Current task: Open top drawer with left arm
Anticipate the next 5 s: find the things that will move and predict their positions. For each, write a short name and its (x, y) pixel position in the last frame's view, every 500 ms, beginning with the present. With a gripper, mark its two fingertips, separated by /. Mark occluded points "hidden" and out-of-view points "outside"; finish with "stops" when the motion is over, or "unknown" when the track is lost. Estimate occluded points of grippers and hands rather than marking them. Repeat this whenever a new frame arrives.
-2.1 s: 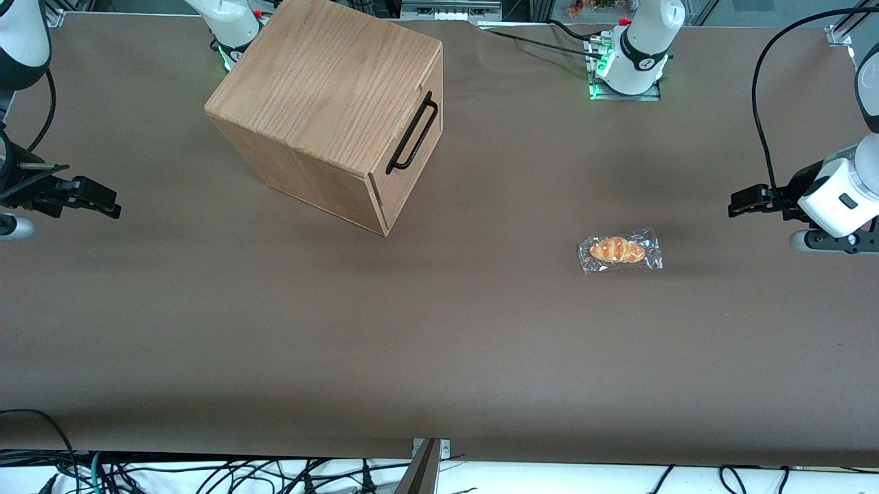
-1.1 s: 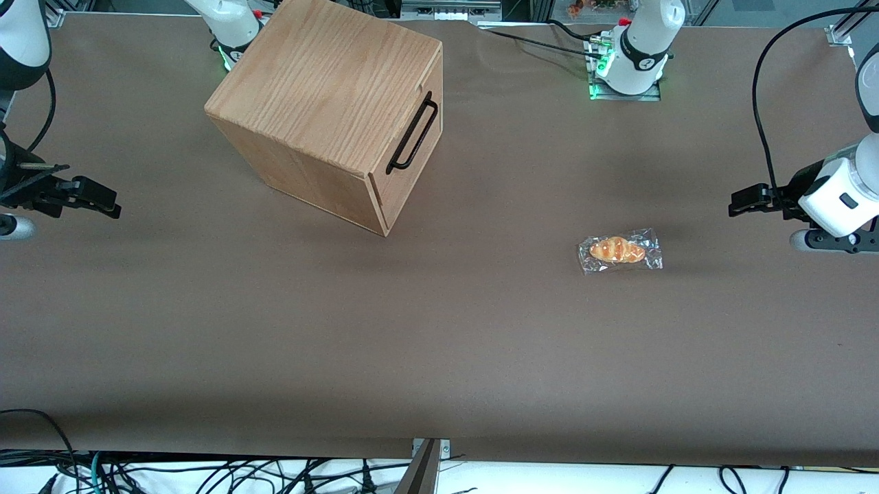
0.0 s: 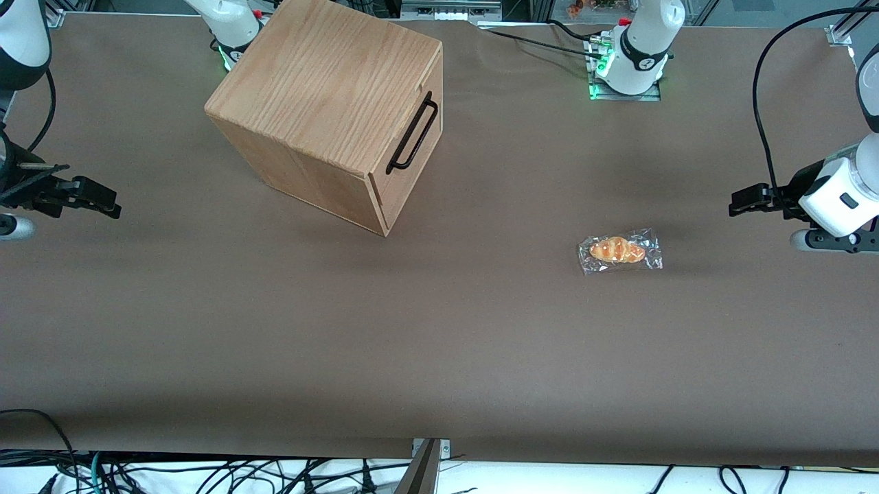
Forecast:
gripper: (733, 211)/(783, 213) (724, 210)/(774, 214) (688, 205)/(738, 211) (641, 196)/(689, 202) (583, 177)/(631, 180) (549, 167)/(596, 174) (503, 158)/(548, 170) (465, 148)/(509, 161) (440, 143)/(482, 158) (427, 143)/(467, 158) (420, 140)/(460, 156)

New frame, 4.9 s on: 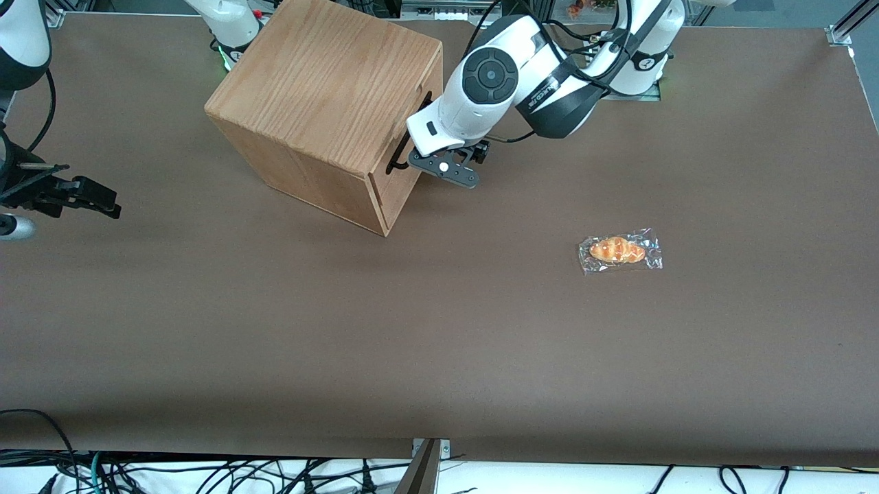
wooden top drawer with black handle: (341, 107) (341, 107) (341, 107) (341, 107) (341, 107) (343, 107) (347, 110) (354, 113) (357, 114) (363, 116) (370, 118)
gripper: (422, 141)/(461, 156) (416, 135)/(455, 151) (413, 134)/(451, 153) (409, 140)/(447, 159) (411, 143)/(448, 161) (416, 146)/(453, 164) (420, 149)/(458, 166) (428, 153)/(465, 169) (430, 153)/(468, 169) (436, 157)/(474, 172) (442, 159)/(481, 174)

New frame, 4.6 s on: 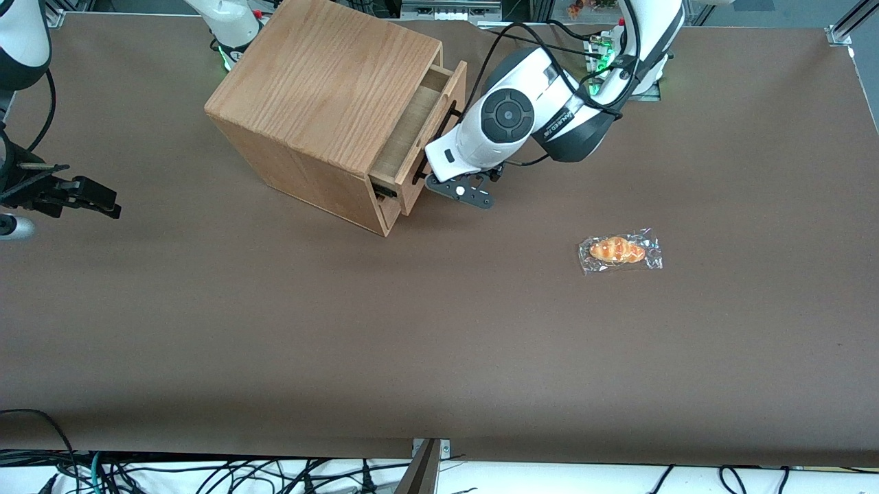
wooden top drawer with black handle: (365, 117) (371, 119) (377, 121) (384, 124) (391, 126) (391, 126) (393, 127) (394, 127) (395, 128) stops
gripper: (438, 158)/(476, 173) (445, 161)/(484, 175) (451, 163)/(490, 177) (457, 166)/(496, 180) (465, 170)/(503, 185) (466, 169)/(504, 184) (469, 167)/(508, 182) (469, 167)/(508, 182) (471, 167)/(510, 182) (495, 171)/(536, 185) (507, 172)/(549, 184)

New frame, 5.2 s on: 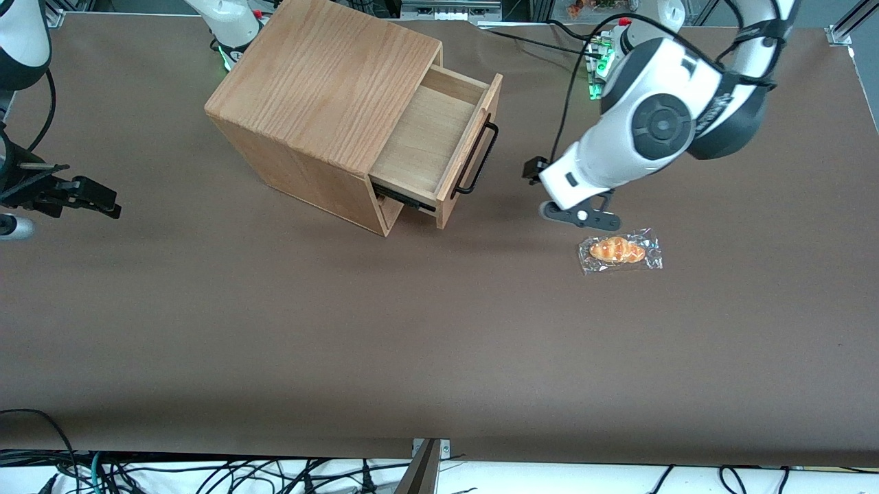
gripper: (531, 179)/(575, 189) (576, 194)/(622, 200) (620, 208)/(669, 209) (663, 220)/(716, 218) (708, 226)/(761, 226) (726, 233)/(779, 237) (683, 226)/(733, 229) (709, 229)/(759, 230) (731, 232)/(782, 231) (742, 233)/(793, 234) (745, 233)/(797, 235)

